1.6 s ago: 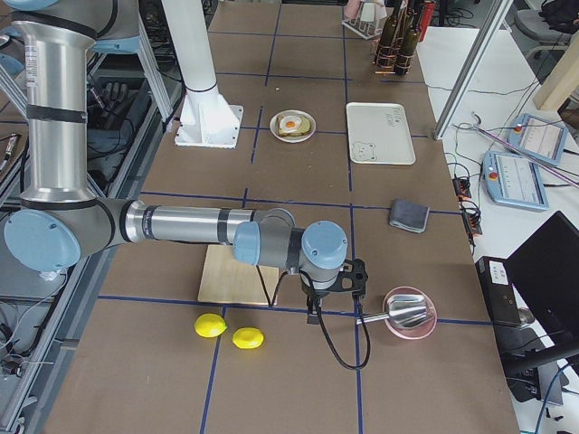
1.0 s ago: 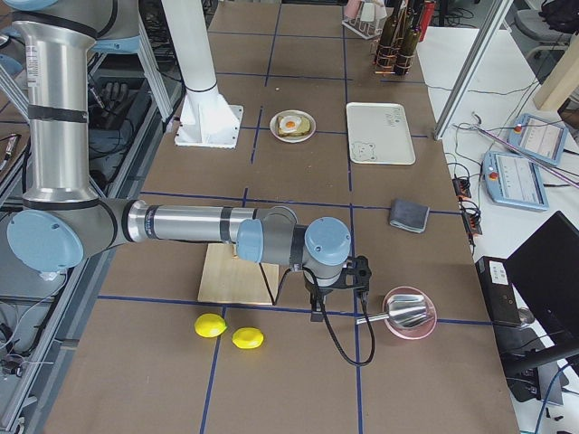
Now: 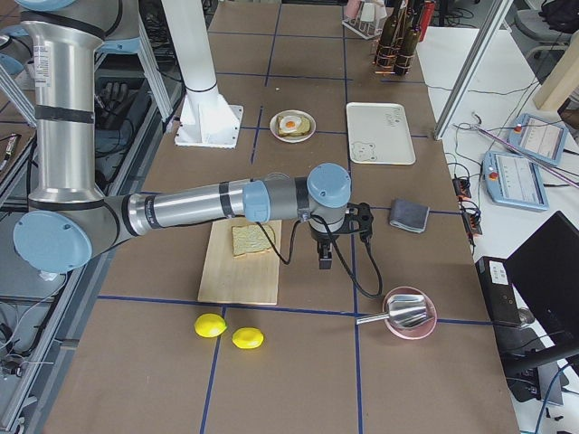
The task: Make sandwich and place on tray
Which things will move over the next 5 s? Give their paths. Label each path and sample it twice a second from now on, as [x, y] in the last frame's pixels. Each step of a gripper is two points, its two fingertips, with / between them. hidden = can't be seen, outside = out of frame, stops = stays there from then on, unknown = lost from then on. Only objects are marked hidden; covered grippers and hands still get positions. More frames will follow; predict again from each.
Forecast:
slice of bread: [253, 240] [253, 240] [253, 240] [253, 240] [253, 240] [253, 240] [253, 240] [254, 240] [254, 241] [263, 226] [282, 194]
robot's left gripper: outside [344, 2]/[340, 9] [344, 9]/[340, 15] [342, 13]/[339, 17] stops
robot's right gripper: [323, 232]/[324, 263] [310, 229]/[308, 257] [290, 231]/[288, 258] [270, 230]/[266, 256] [261, 235]/[258, 260] [255, 238]/[254, 263] [251, 240]/[250, 263] [250, 249]/[250, 260] [250, 252]/[250, 254] [254, 239]/[254, 241] [268, 209]/[268, 211]

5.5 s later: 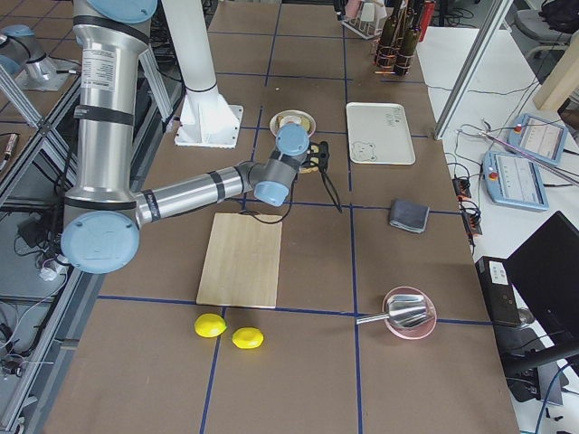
slice of bread: [299, 163] [304, 121] [301, 118] [297, 120] stops
robot's left gripper: [342, 15]/[339, 19] [342, 15]/[339, 19] [342, 15]/[339, 20] [342, 15]/[339, 20] [344, 15]/[340, 20] [349, 24]/[347, 27] [337, 58]/[339, 61] [317, 89]/[318, 92] [302, 104]/[302, 107] [296, 110]/[296, 112] [296, 112]/[296, 114]
robot's right gripper: [298, 157]/[298, 159] [299, 122]/[299, 124] [296, 121]/[296, 122] [292, 125]/[292, 126] [293, 118]/[293, 128] [309, 109]/[306, 127] [323, 124]/[322, 142] [328, 136]/[329, 156] stops

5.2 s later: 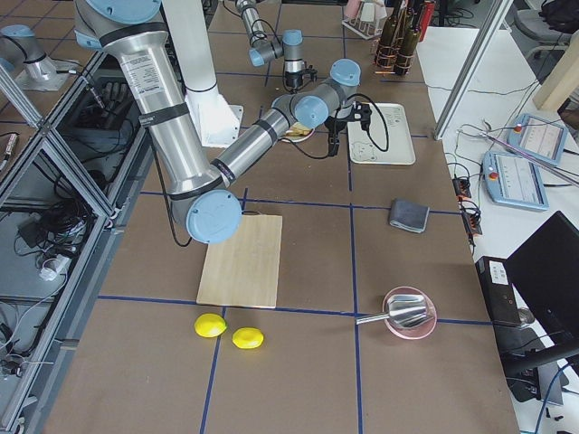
slice of bread: [294, 121] [294, 121] [294, 121] [296, 118] [315, 116] [341, 113] [367, 110] [381, 111] [388, 114] [387, 118] [386, 119]
white plate with egg on toast: [292, 126] [293, 126] [293, 126] [295, 124] [314, 122] [339, 119] [365, 117] [379, 118] [387, 121] [386, 125] [385, 127]
robot's left gripper: [295, 113]/[295, 114] [294, 114]/[294, 115] [294, 114]/[294, 115] [294, 112]/[294, 112] [305, 105]/[305, 105] [330, 100]/[330, 100] [353, 103]/[354, 104] [367, 110]/[368, 110] [369, 113]/[370, 113] [364, 111]/[372, 112] [357, 98]/[367, 100]
robot's right gripper: [330, 135]/[330, 155] [330, 135]/[331, 155] [331, 134]/[331, 155] [333, 135]/[333, 155] [338, 142]/[338, 163] [342, 159]/[345, 180] [344, 170]/[348, 192] stops

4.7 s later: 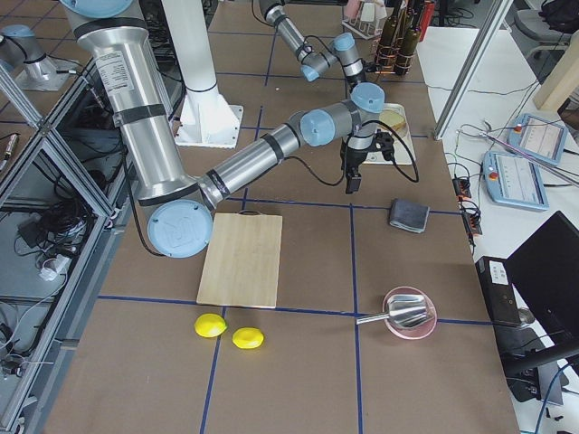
robot's left gripper: [362, 108]/[372, 109] [354, 91]/[363, 94] [356, 52]/[358, 60] [364, 21]/[361, 34] outside/[355, 7] outside/[348, 3] outside outside outside outside outside
robot's right gripper: [344, 170]/[348, 192] [346, 172]/[350, 195] [345, 191]/[350, 213] [342, 213]/[350, 237] [337, 222]/[344, 248] [334, 226]/[339, 252] [326, 229]/[329, 257] [323, 250]/[321, 281] [321, 280]/[321, 313] [325, 282]/[325, 315] [329, 277]/[329, 310]

